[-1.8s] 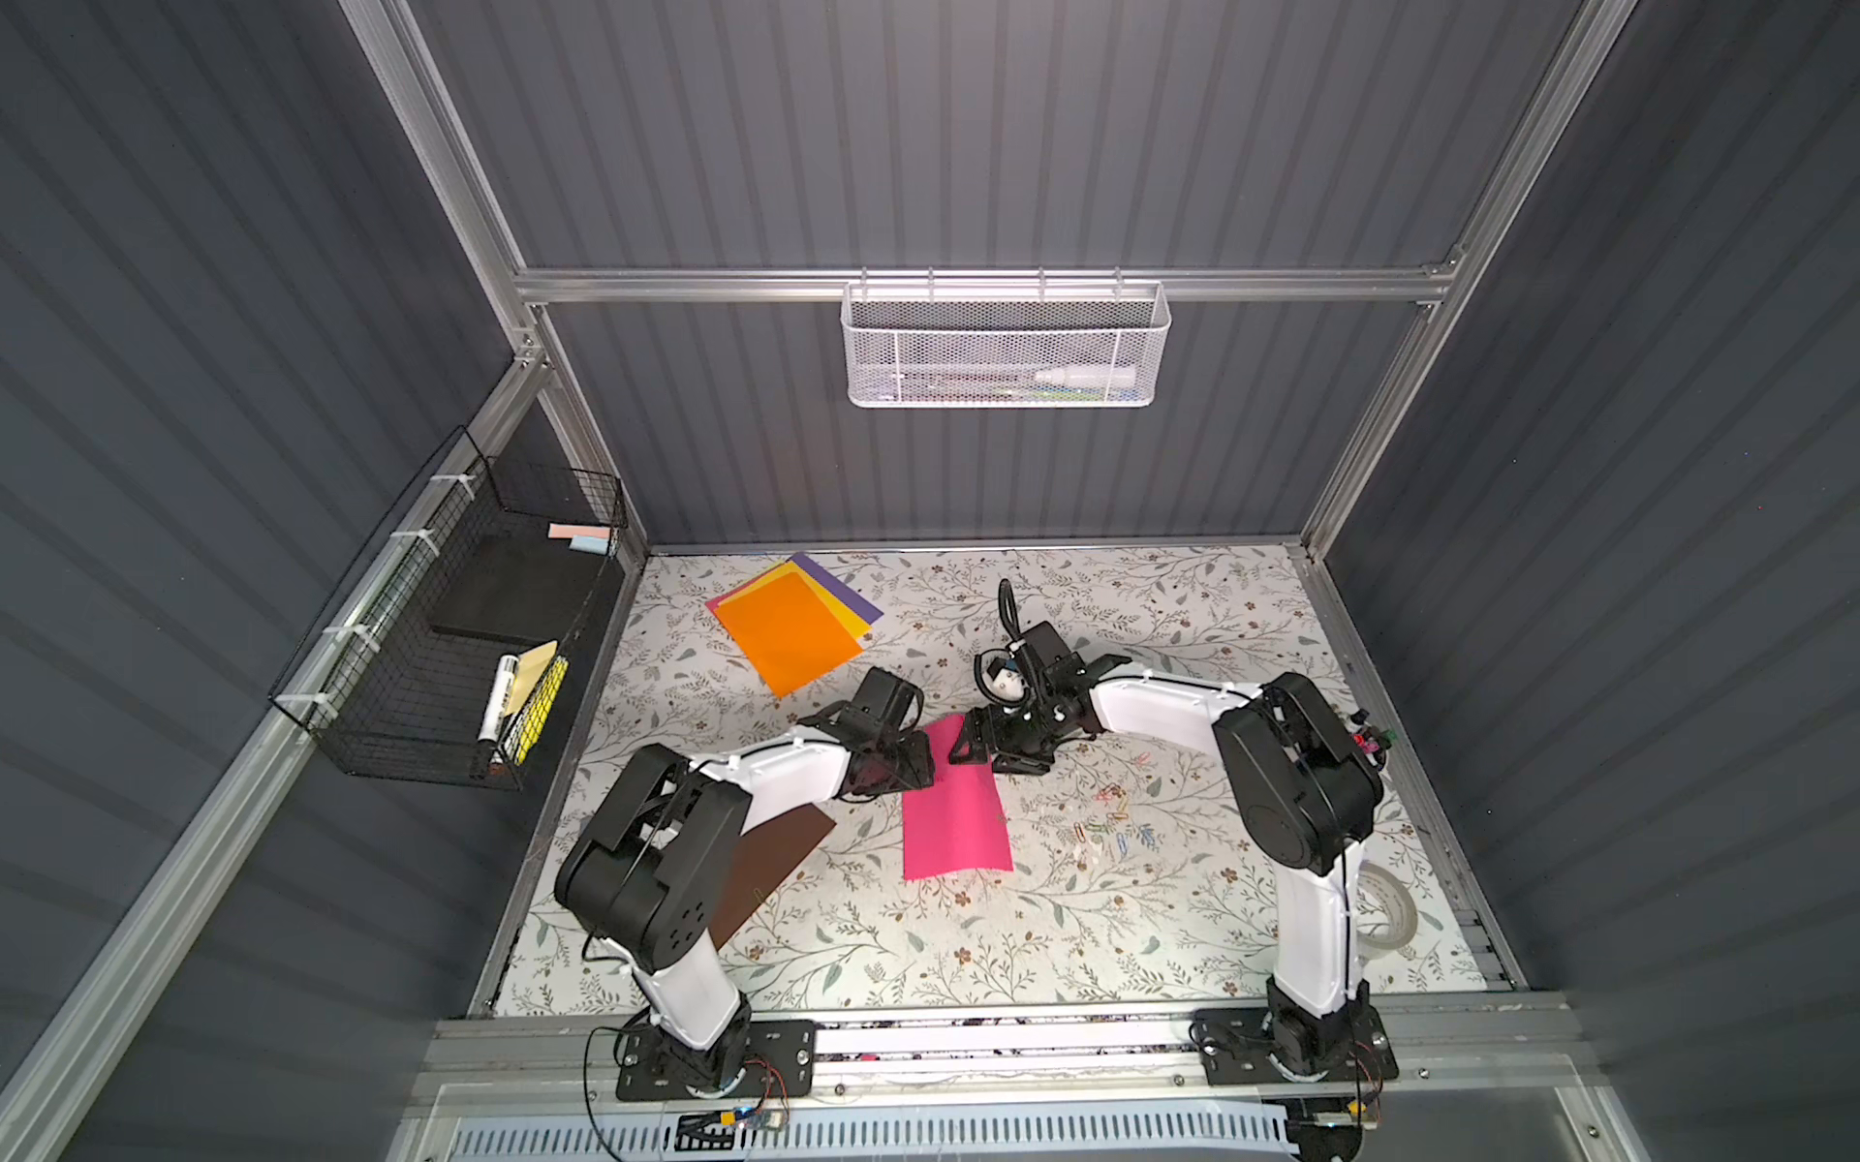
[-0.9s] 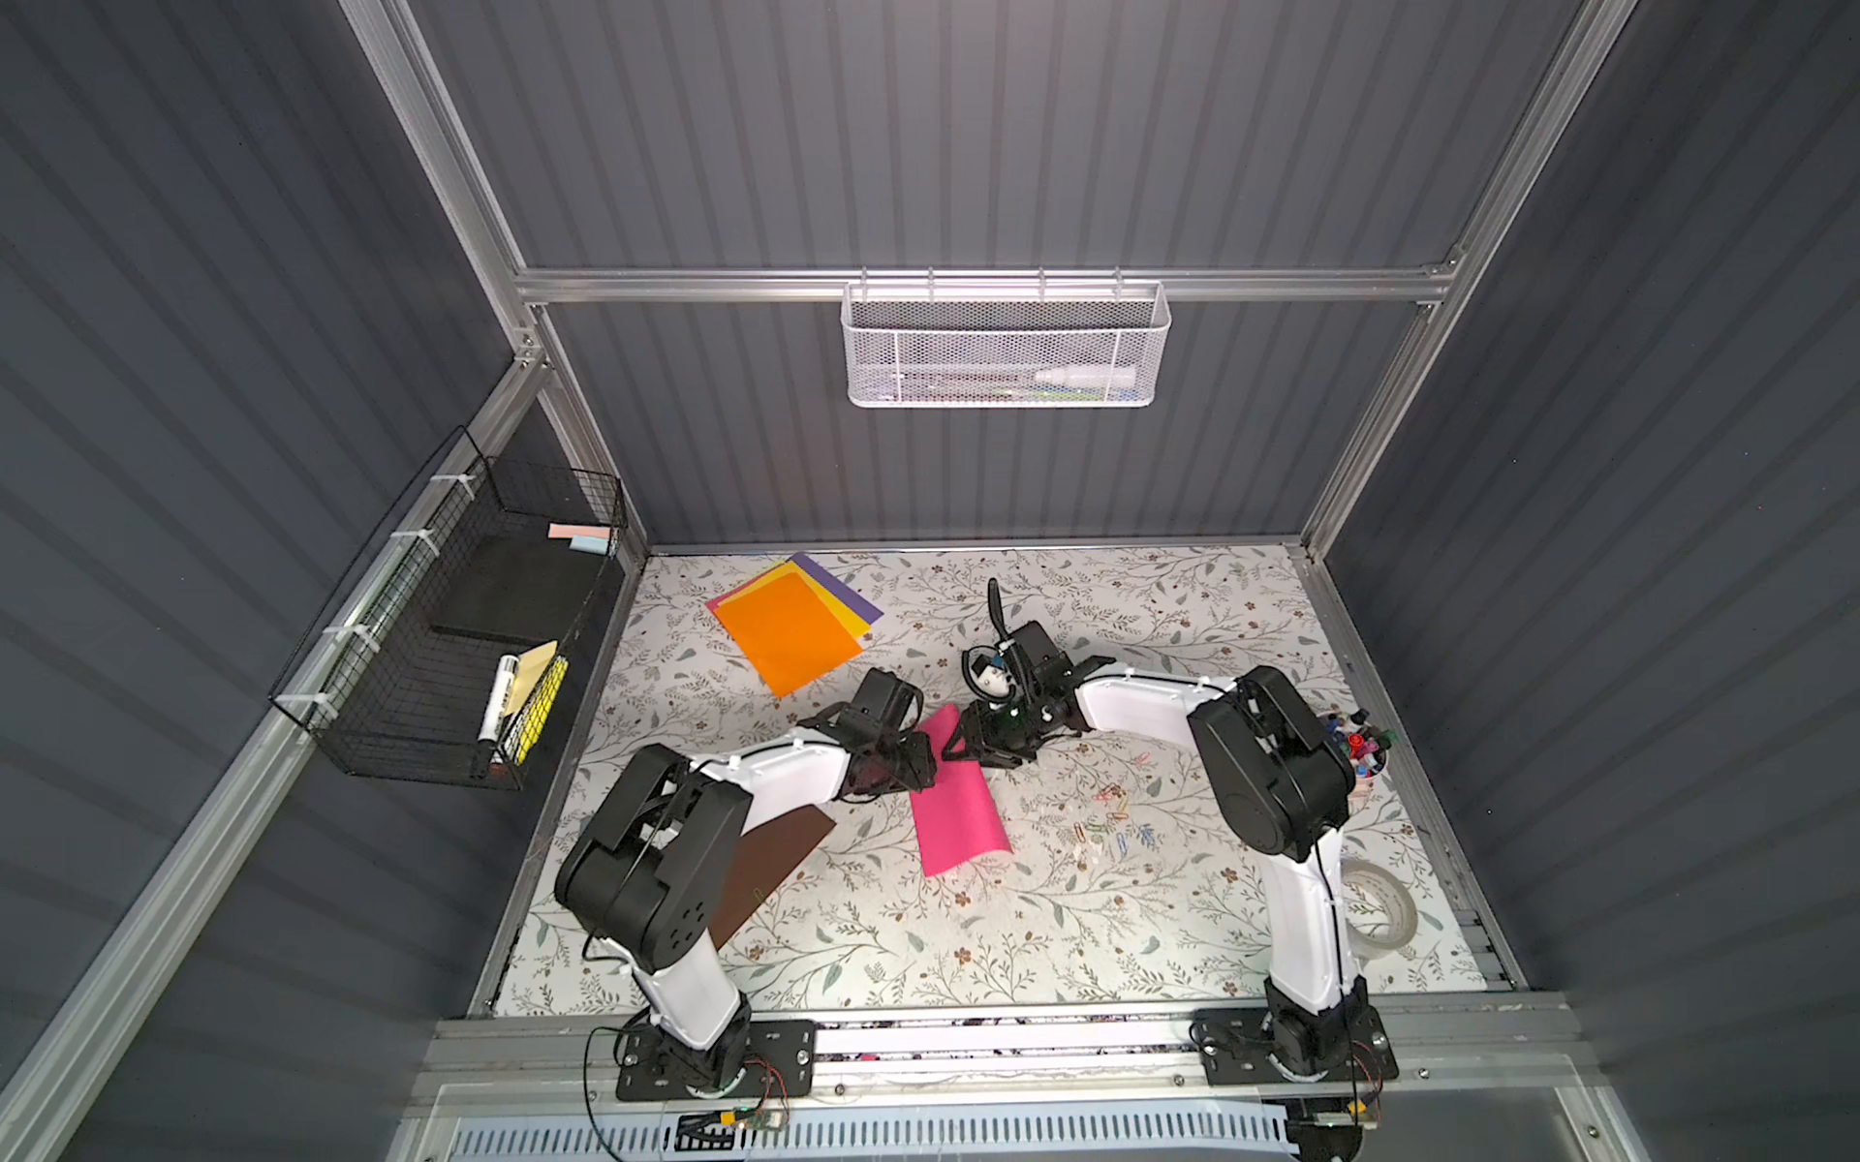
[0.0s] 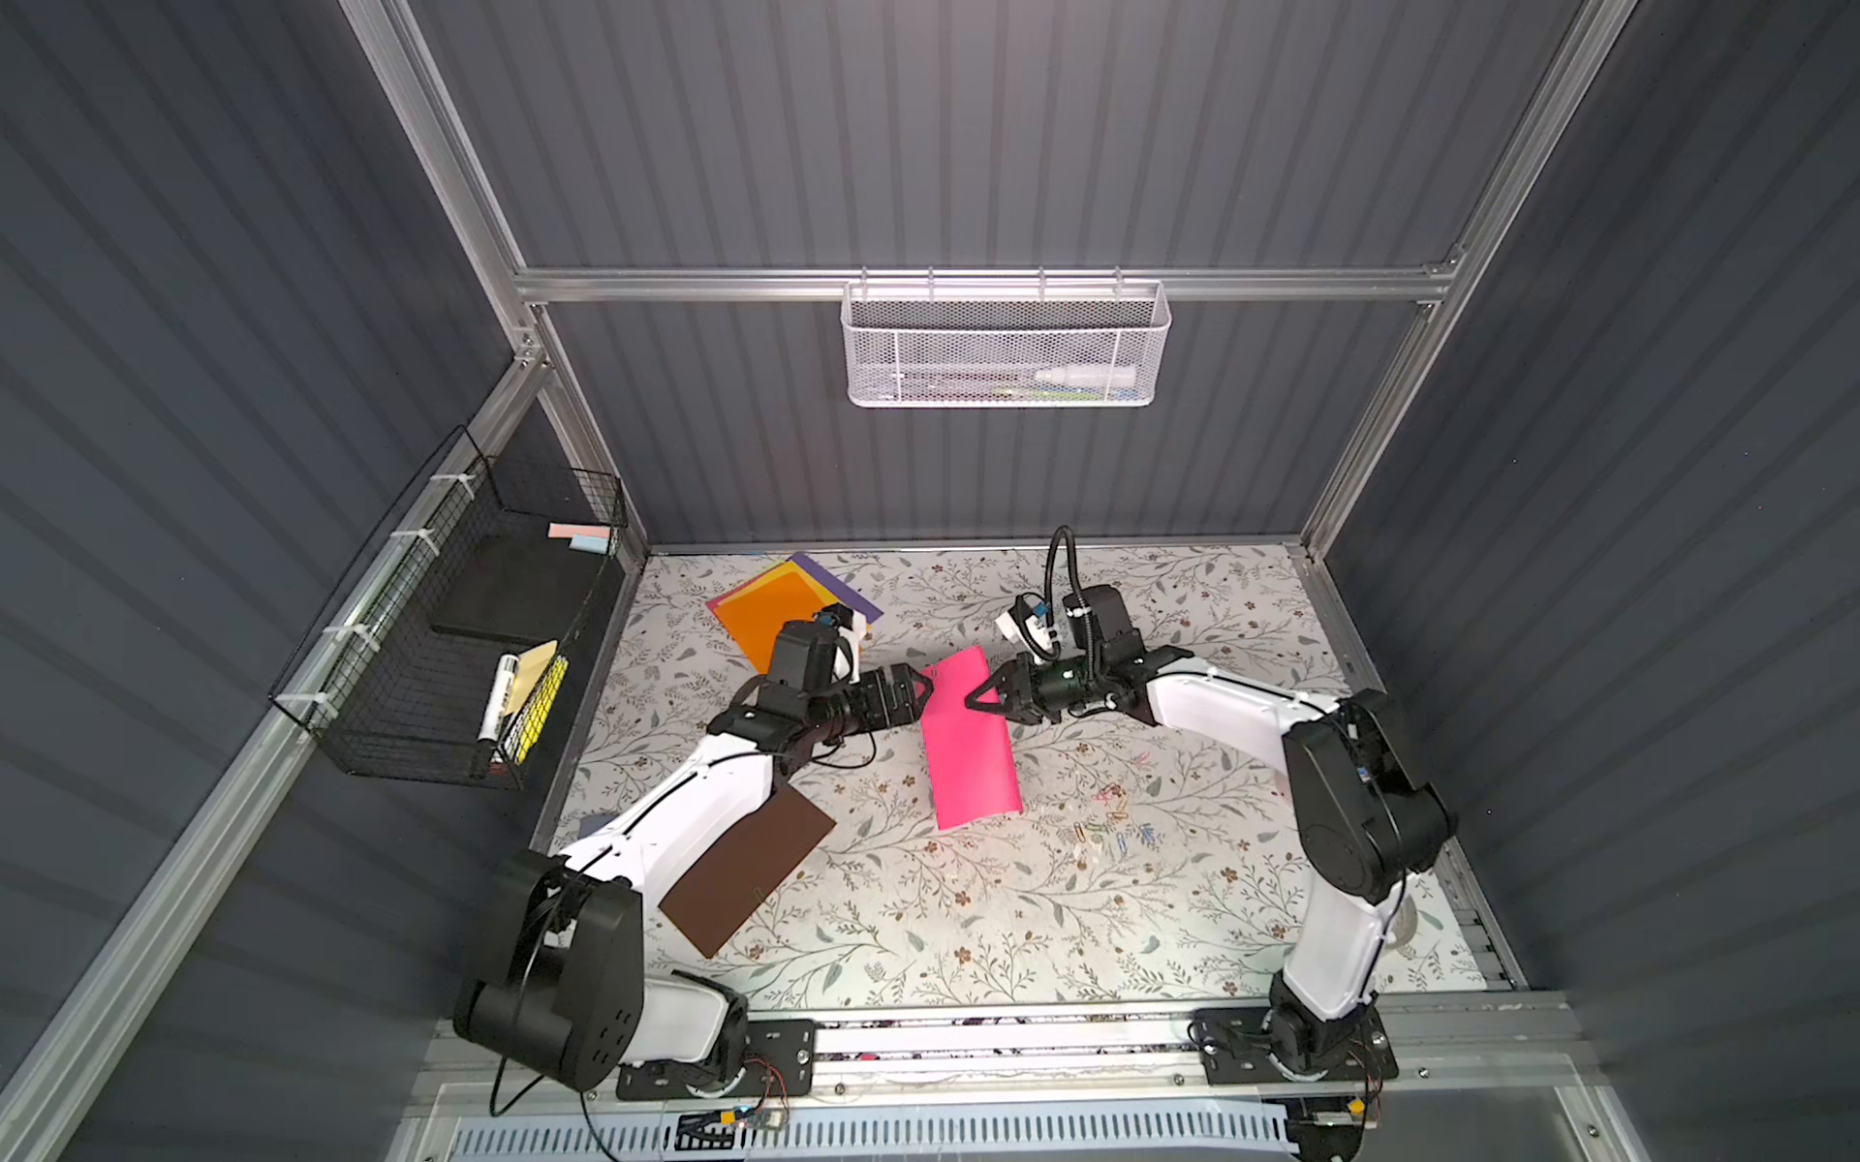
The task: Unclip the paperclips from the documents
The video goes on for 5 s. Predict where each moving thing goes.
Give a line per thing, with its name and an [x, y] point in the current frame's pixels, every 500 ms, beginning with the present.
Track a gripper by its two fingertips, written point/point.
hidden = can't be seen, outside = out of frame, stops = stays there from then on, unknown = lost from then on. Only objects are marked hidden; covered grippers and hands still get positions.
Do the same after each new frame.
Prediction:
robot's left gripper: [874, 699]/[931, 687] [918, 677]/[954, 677] [935, 685]/[946, 685] [940, 682]/[941, 682] [949, 692]/[950, 693] [984, 716]/[984, 716] stops
robot's right gripper: [966, 701]/[971, 704] [967, 686]/[972, 689] [966, 684]/[970, 688] [972, 708]/[989, 713] [1020, 683]/[1040, 668] [1017, 664]/[1014, 636] [1005, 670]/[1002, 653] [1003, 670]/[1002, 667] [1004, 671]/[1004, 671] [1008, 668]/[1008, 668] [1032, 652]/[1032, 652]

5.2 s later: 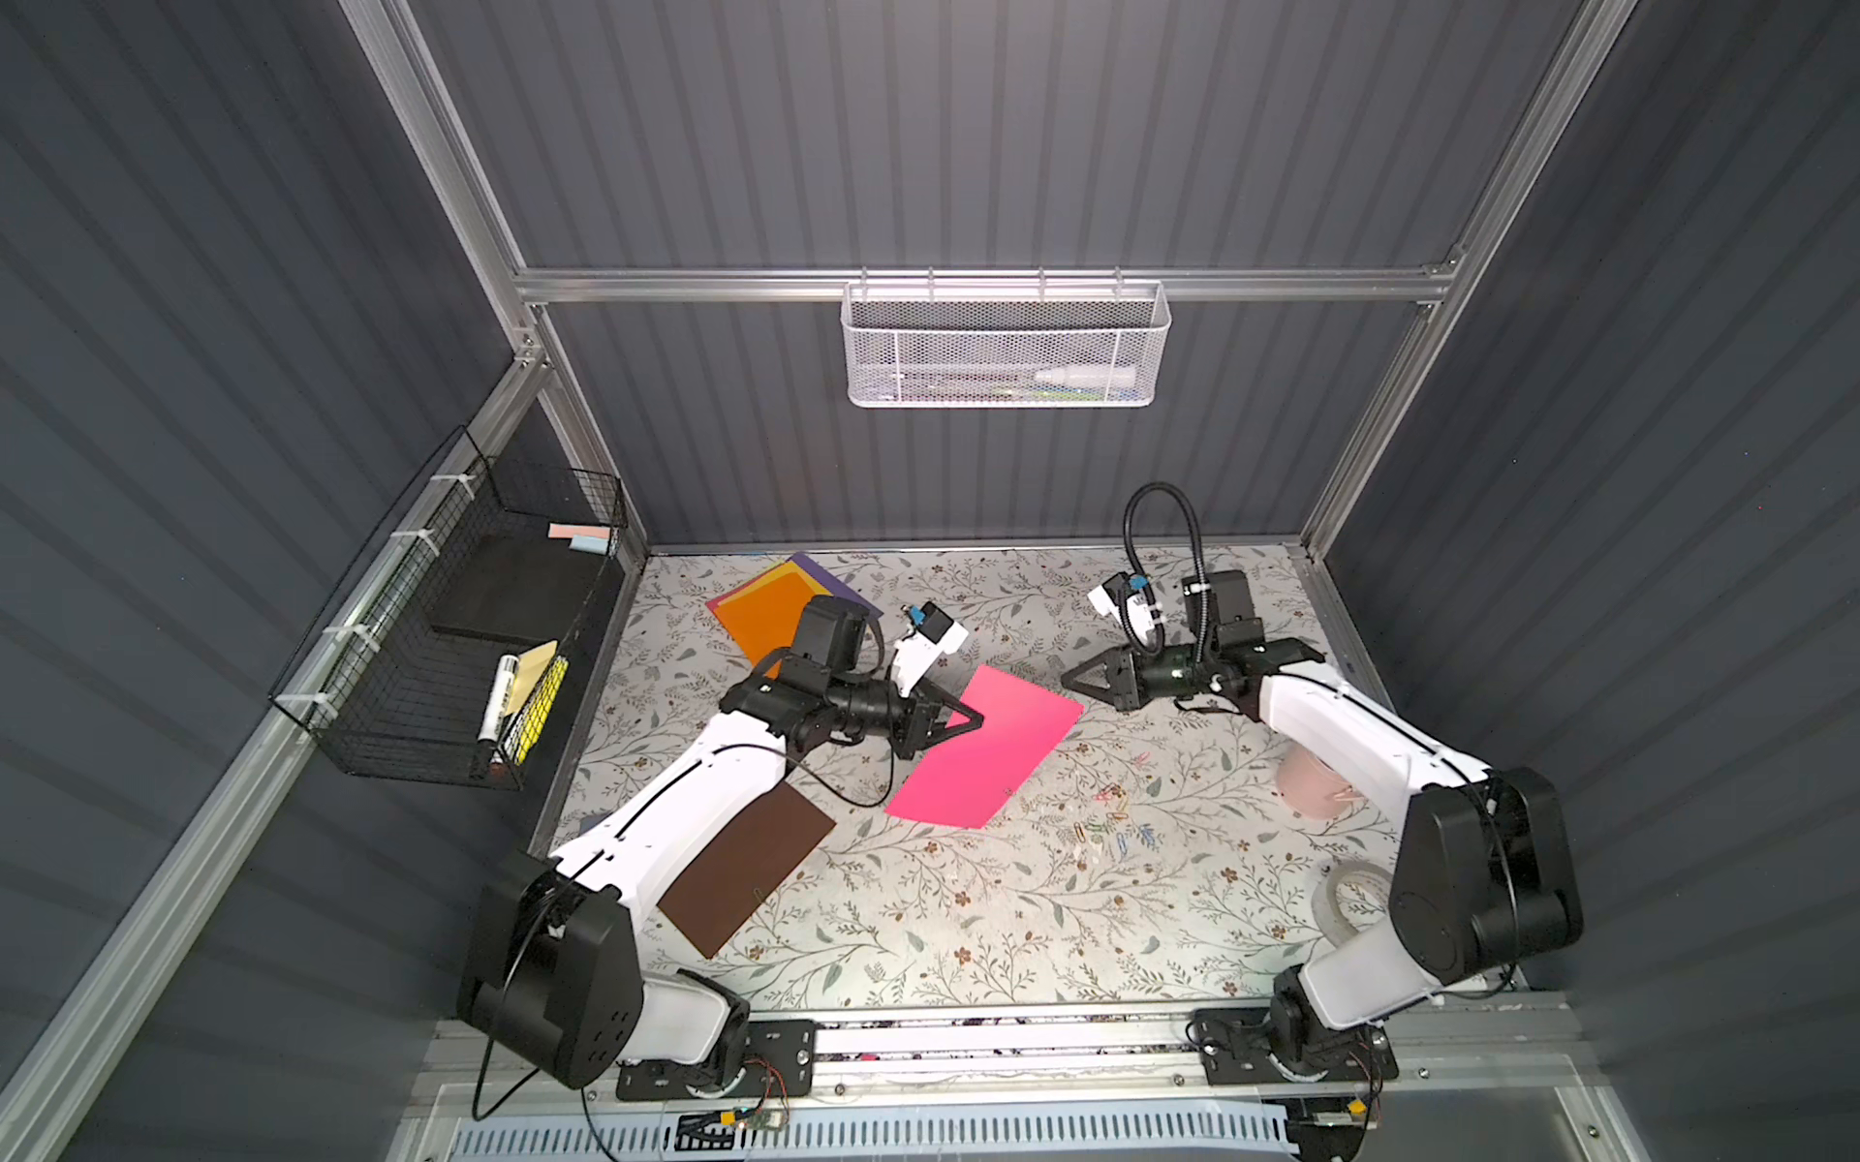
pink paper sheet: [985, 747] [987, 720] [990, 691] [995, 699] [995, 696] [991, 680] stops
robot's left gripper: [980, 721]/[981, 722] [973, 678]/[973, 678] [968, 657]/[968, 658] [971, 674]/[971, 675] [972, 678]/[973, 680] [974, 697]/[974, 698] [972, 679]/[973, 679] stops
robot's right gripper: [1063, 679]/[1063, 679] [1088, 789]/[1088, 789] [1063, 771]/[1089, 766] [1049, 707]/[1065, 667] [1039, 681]/[1038, 681] [1038, 660]/[1036, 648] [1031, 725]/[1027, 708] [1038, 724]/[1036, 716] stops

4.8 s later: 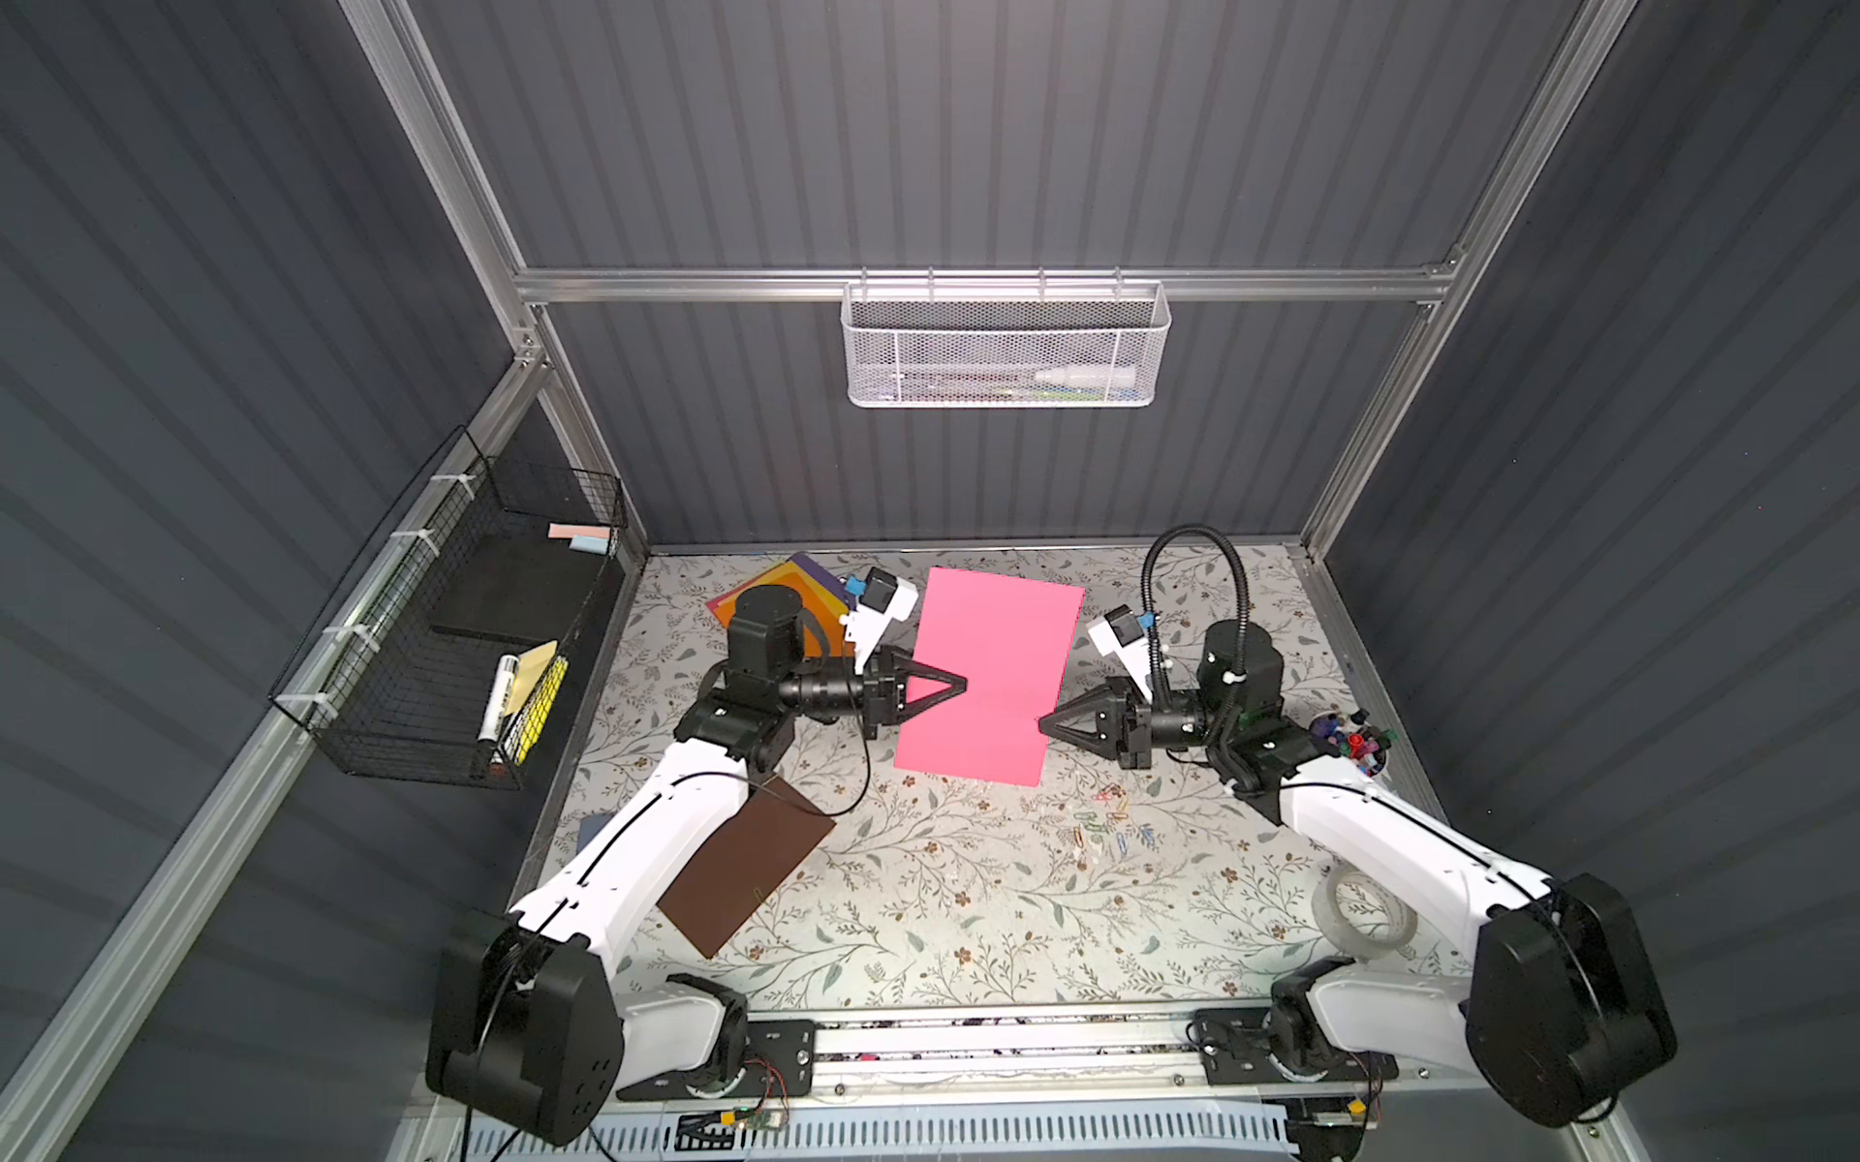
pink paper sheet: [985, 677] [985, 680] [978, 675] [933, 638] [845, 609] [784, 628] stops
brown paper sheet: [738, 857] [738, 857] [738, 857] [738, 857] [738, 857] [738, 857] [738, 857] [738, 857] [746, 852] [784, 832] [849, 802]
robot's left gripper: [962, 681]/[962, 682] [961, 684]/[961, 685] [952, 682]/[953, 683] [928, 647]/[929, 647] [834, 594]/[835, 594] [776, 629]/[776, 628] [679, 649]/[734, 612] [746, 771]/[795, 727] [783, 815]/[841, 770] [839, 794]/[892, 749] [938, 712]/[982, 662]
robot's right gripper: [1042, 726]/[1042, 724] [1044, 727]/[1044, 726] [1053, 727]/[1053, 726] [1061, 732]/[1061, 732] [1086, 805]/[1087, 806] [1077, 797]/[1105, 799] [1072, 790]/[1103, 792] [1062, 782]/[1092, 784] [1056, 771]/[1088, 772] stops

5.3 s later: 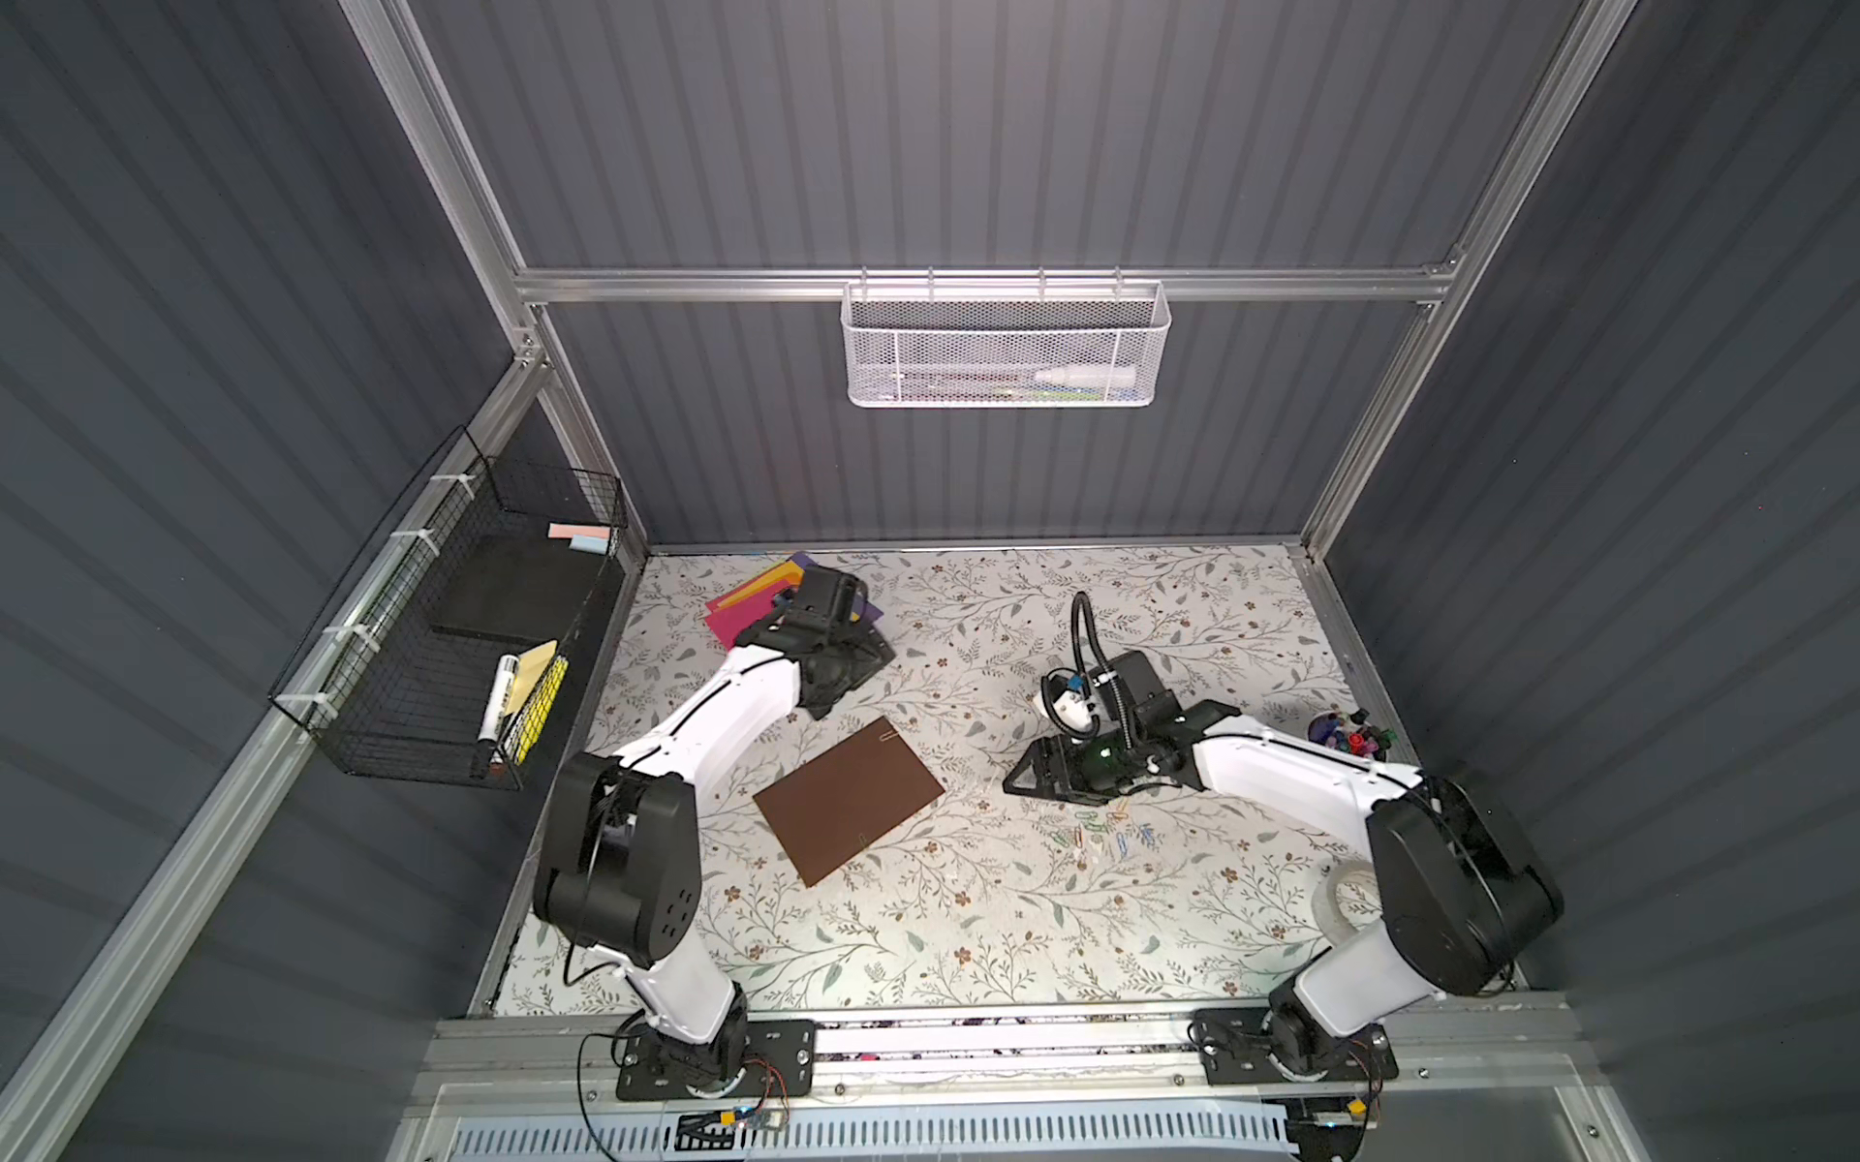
brown paper sheet: [849, 802] [849, 802] [849, 802] [878, 816] [924, 822] [932, 819] [939, 816] [938, 814] [937, 805] [939, 791] [953, 749]
yellow paperclip: [886, 735] [886, 735] [886, 735] [889, 747] [883, 761] [888, 758] [892, 755] [894, 753] [905, 742] [915, 728] [930, 677]
robot's left gripper: [840, 691]/[887, 653] [780, 725]/[822, 707] [782, 762]/[816, 747] [820, 802]/[850, 784] [864, 851]/[895, 830] [872, 841]/[904, 820] [865, 826]/[899, 808] [873, 801]/[903, 790] [891, 789]/[915, 781] [893, 789]/[921, 780] [878, 729]/[924, 713]
robot's right gripper: [1005, 784]/[1037, 789] [956, 798]/[987, 802] [939, 804]/[970, 808] [908, 825]/[948, 833] [919, 790]/[962, 798] [914, 792]/[956, 797] [934, 770]/[982, 770] [941, 785]/[989, 785] [921, 776]/[968, 781] [932, 780]/[949, 782] [963, 723]/[973, 726]

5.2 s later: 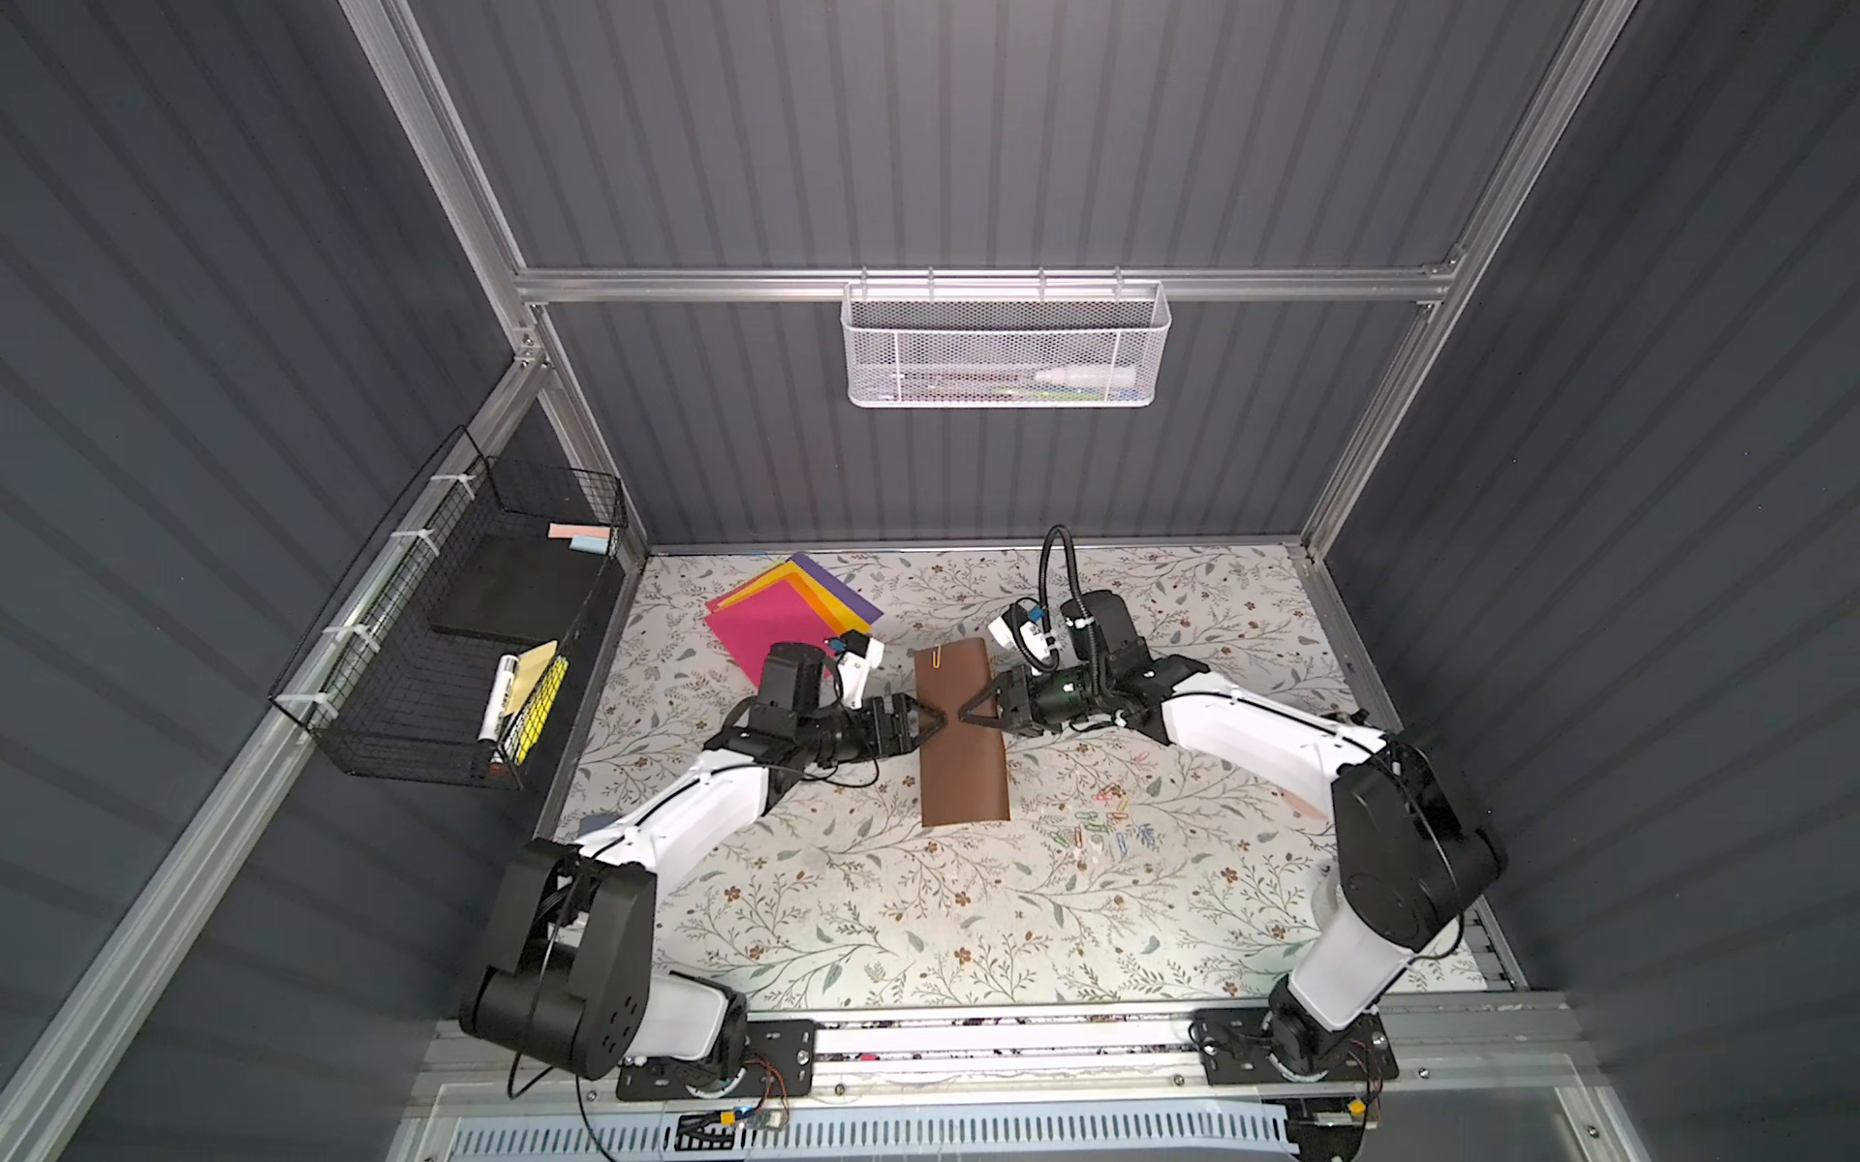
brown paper sheet: [959, 732] [953, 742] [949, 750] [949, 745] [953, 732] [964, 734] [990, 755] stops
yellow paperclip: [936, 657] [927, 661] [922, 666] [922, 661] [924, 650] [950, 660] [997, 686] [1000, 690] [1002, 697] [1002, 692] [1006, 683]
robot's left gripper: [904, 729]/[943, 720] [932, 700]/[951, 700] [935, 695]/[939, 695] [933, 697]/[940, 697] [936, 686]/[937, 686] [937, 691]/[937, 691] [990, 721]/[991, 722] [996, 729]/[996, 730] stops
robot's right gripper: [960, 713]/[968, 716] [952, 717]/[958, 720] [949, 736]/[957, 739] [945, 723]/[952, 726] [944, 737]/[965, 742] [1034, 711]/[1066, 702] [1039, 688]/[1045, 651] [1011, 694]/[1006, 670] [1006, 687]/[1006, 686] [1007, 682]/[1006, 682] [1011, 670]/[1011, 670]

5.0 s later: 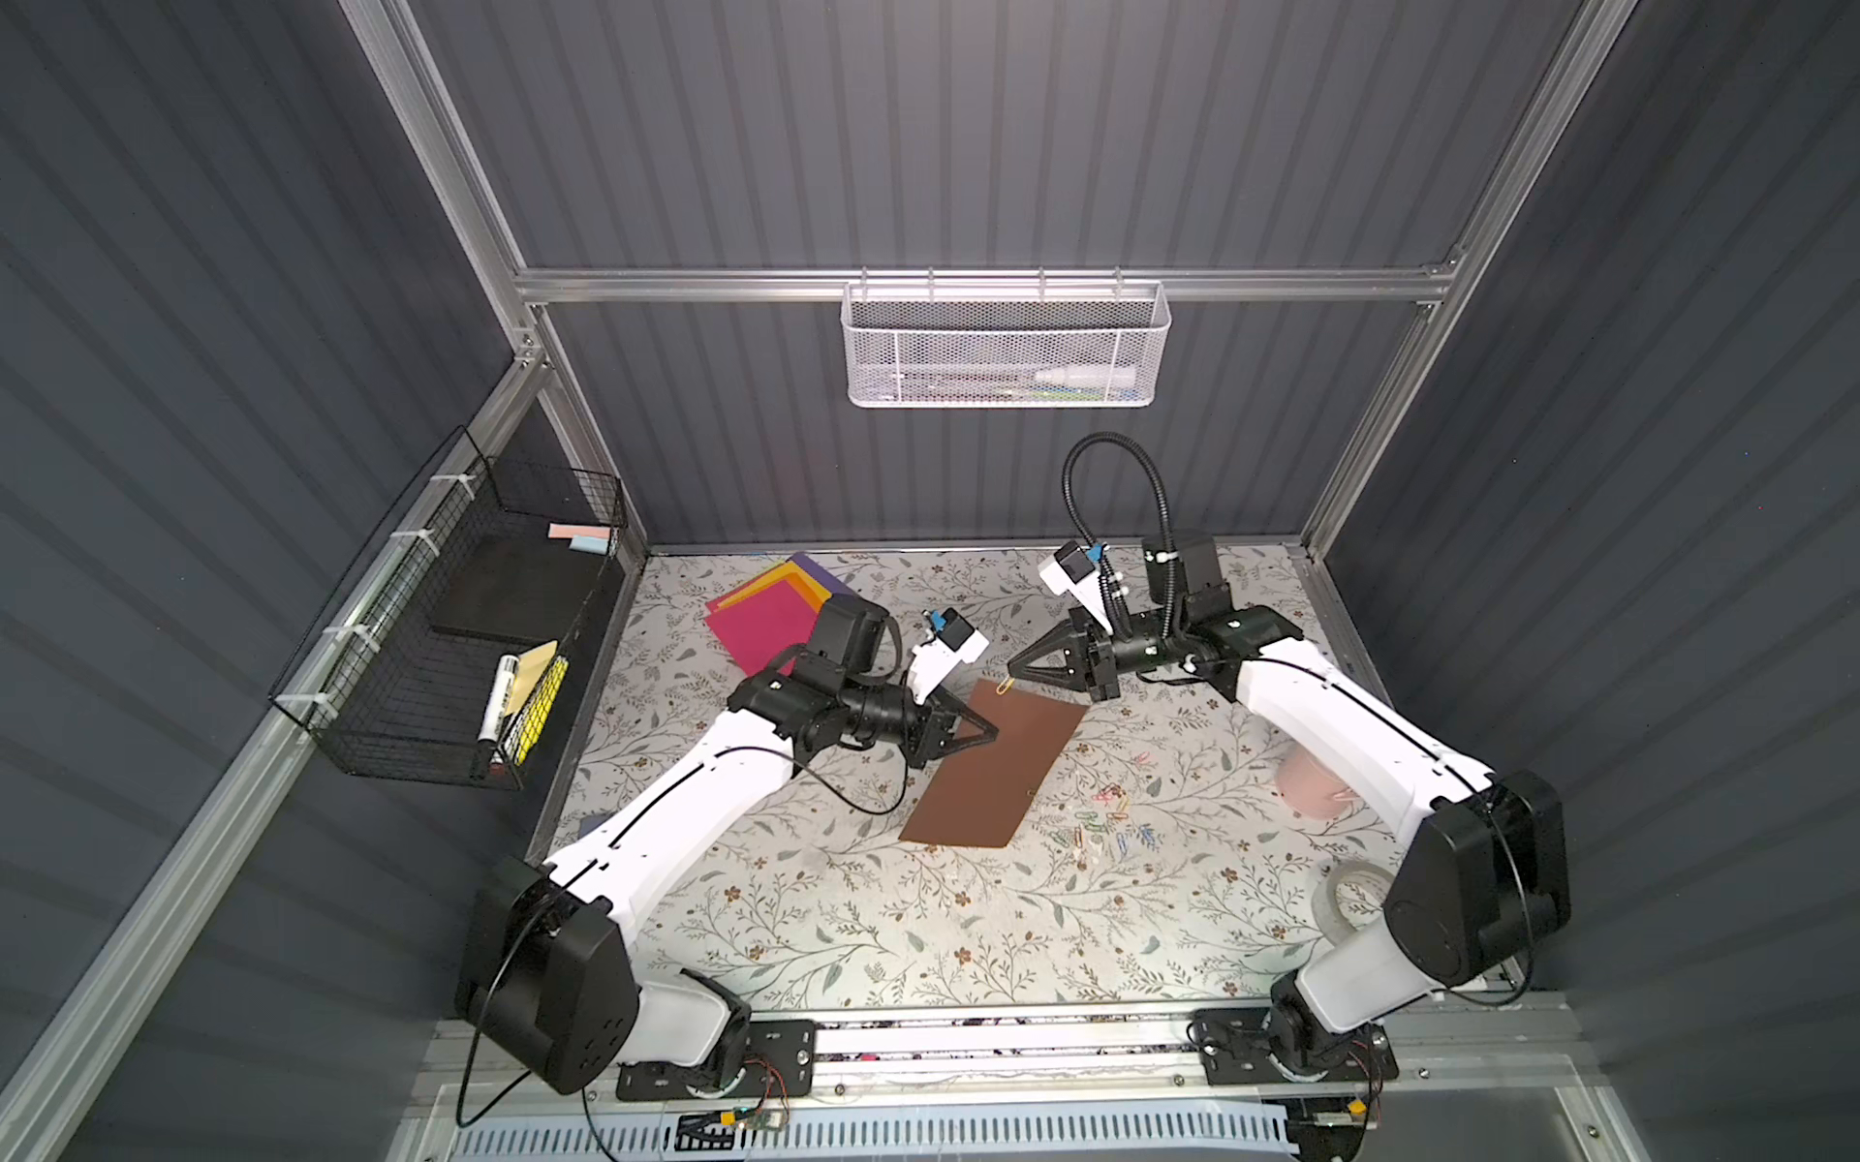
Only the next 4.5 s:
brown paper sheet: [994, 764] [982, 762] [994, 732] [1000, 720] [991, 709] [993, 721] [1001, 705] [994, 703] [982, 680] [982, 683]
yellow paperclip: [1006, 683] [1049, 668] [1087, 784] [1090, 805] stops
robot's left gripper: [996, 735]/[996, 736] [989, 737]/[989, 737] [991, 700]/[991, 701] [992, 689]/[993, 690] [980, 686]/[980, 687] [982, 697]/[983, 698] [981, 690]/[988, 713] [982, 709]/[982, 710] [971, 688]/[972, 689] [970, 688]/[970, 689]
robot's right gripper: [1011, 671]/[1011, 670] [1044, 645]/[1044, 645] [1084, 775]/[1084, 775] [1059, 768]/[1092, 764] [1056, 738]/[1070, 695] [1048, 702]/[1043, 675] [1045, 685]/[1045, 684] [1044, 679]/[1041, 668] [1043, 718]/[1036, 702] [1042, 718]/[1042, 717]

